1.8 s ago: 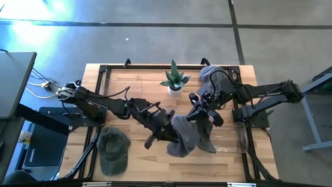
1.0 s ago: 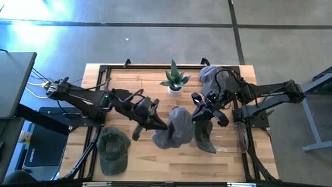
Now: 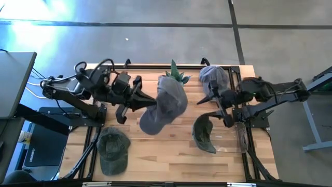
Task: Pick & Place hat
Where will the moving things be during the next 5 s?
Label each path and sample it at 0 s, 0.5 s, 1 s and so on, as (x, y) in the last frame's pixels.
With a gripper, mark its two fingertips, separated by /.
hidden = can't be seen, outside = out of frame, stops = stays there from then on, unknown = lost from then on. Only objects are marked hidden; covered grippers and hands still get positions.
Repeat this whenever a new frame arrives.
gray-blue baseball cap: (165, 105) (165, 101) (158, 112) (164, 115) (172, 114) (174, 115) (173, 117) (173, 120) (176, 123) (174, 122) (175, 121)
robot's left gripper: (157, 102)/(157, 102) (158, 96)/(158, 96) (158, 95)/(158, 95) (157, 107)/(157, 107) (160, 96)/(159, 104) (178, 92)/(177, 103) (177, 118)/(171, 123) (172, 113)/(171, 113) (177, 116)/(174, 119) (179, 104)/(176, 108) (174, 99)/(173, 104)
robot's right gripper: (201, 116)/(197, 105) (194, 107)/(194, 88) (173, 115)/(167, 101) (176, 122)/(176, 122) (180, 112)/(180, 112) (180, 117)/(180, 117) (183, 120)/(183, 120) (187, 122)/(187, 122) (184, 119)/(184, 119) stops

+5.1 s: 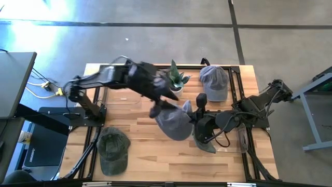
gray-blue baseball cap: (175, 121) (179, 127) (177, 125) (170, 119) (166, 116) (168, 111) (173, 112) (179, 113) (187, 113) (190, 114) (193, 115)
robot's left gripper: (179, 100)/(178, 108) (178, 115)/(176, 123) (174, 112)/(174, 112) (168, 103)/(168, 103) (165, 101)/(165, 101) (163, 101)/(163, 101) (163, 102)/(163, 102) (162, 102)/(162, 102) (155, 100)/(155, 104) (173, 111)/(172, 118) (190, 96)/(191, 102)
robot's right gripper: (183, 119)/(183, 118) (183, 119)/(183, 119) (183, 119)/(183, 119) (182, 118)/(182, 116) (186, 130)/(184, 118) (191, 112)/(191, 99) (187, 119)/(180, 110) (203, 118)/(193, 111) (197, 111)/(196, 110) (223, 112)/(223, 111) (228, 108)/(228, 107)

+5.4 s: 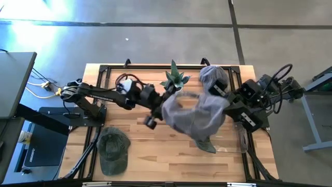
gray-blue baseball cap: (195, 115) (182, 119) (170, 112) (159, 107) (163, 103) (160, 105) (155, 110) (161, 114) (166, 118) (175, 127) (183, 138)
robot's left gripper: (183, 106)/(179, 113) (158, 111)/(151, 118) (159, 96)/(152, 104) (156, 87)/(149, 94) (165, 83)/(159, 89) (166, 83)/(160, 90) (166, 83)/(160, 89) (166, 85)/(160, 91) (168, 91)/(162, 97) (177, 99)/(175, 104) (163, 103)/(163, 107)
robot's right gripper: (224, 111)/(223, 111) (211, 110)/(211, 110) (197, 111)/(196, 108) (195, 123)/(190, 109) (192, 116)/(192, 100) (184, 120)/(179, 108) (175, 129)/(174, 128) (178, 126)/(174, 113) (168, 128)/(168, 124) (186, 143)/(186, 143) (191, 145)/(191, 145)

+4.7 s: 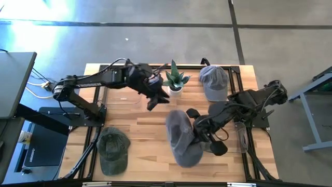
gray-blue baseball cap: (183, 139) (184, 137) (183, 137) (185, 140) (184, 144) (182, 145) (182, 139) (177, 139) (172, 141) (170, 142) (175, 142)
robot's left gripper: (169, 99)/(169, 103) (167, 107)/(167, 112) (170, 106)/(168, 114) (180, 115)/(175, 129) (173, 133)/(168, 139) (165, 127)/(165, 127) (177, 116)/(173, 127) (172, 126)/(170, 131) (154, 139)/(154, 139) (156, 137)/(156, 137) (157, 135)/(157, 135)
robot's right gripper: (189, 145)/(188, 145) (192, 145)/(191, 145) (189, 143)/(189, 143) (187, 142)/(187, 142) (188, 142)/(188, 142) (190, 146)/(190, 146) (187, 141)/(187, 141) (185, 135)/(185, 135) (192, 146)/(191, 146) (190, 143)/(181, 135) (210, 155)/(197, 150)

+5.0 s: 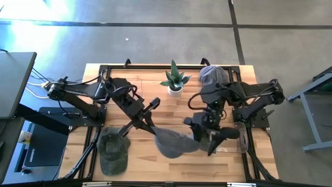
gray-blue baseball cap: (175, 142) (166, 138) (162, 141) (161, 137) (155, 133) (155, 133) (156, 132) (167, 140) (173, 142) (172, 138) (170, 135)
robot's left gripper: (157, 135)/(157, 135) (156, 135)/(156, 135) (157, 134)/(157, 135) (154, 126)/(153, 126) (149, 123)/(149, 124) (146, 121)/(146, 122) (144, 121)/(144, 121) (148, 126)/(148, 127) (156, 131)/(156, 131) (160, 125)/(160, 125) (159, 125)/(159, 125)
robot's right gripper: (210, 155)/(197, 150) (193, 133)/(183, 124) (185, 129)/(173, 123) (194, 135)/(181, 132) (178, 130)/(169, 122) (199, 144)/(186, 141) (178, 142)/(168, 134) (191, 148)/(182, 143) (192, 150)/(186, 147) (183, 147)/(175, 140) (187, 152)/(179, 144)

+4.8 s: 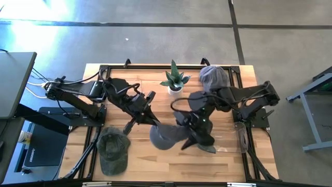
gray-blue baseball cap: (169, 135) (171, 136) (176, 136) (180, 135) (182, 135) (184, 135) (181, 138) (179, 140) (178, 138) (174, 139) (172, 140)
robot's left gripper: (161, 125)/(160, 125) (159, 125)/(159, 126) (165, 125)/(165, 126) (177, 127)/(169, 134) (182, 122)/(177, 131) (183, 128)/(178, 137) (176, 138)/(175, 138) (172, 137)/(171, 137) (170, 139)/(169, 139) (170, 138)/(170, 138) (173, 136)/(173, 136)
robot's right gripper: (183, 149)/(175, 141) (185, 150)/(181, 145) (184, 143)/(184, 143) (186, 138)/(186, 138) (186, 135)/(186, 135) (185, 134)/(185, 134) (189, 138)/(189, 137) (200, 153)/(193, 148) (203, 143)/(196, 137) (196, 137)/(189, 129) (187, 136)/(183, 127)

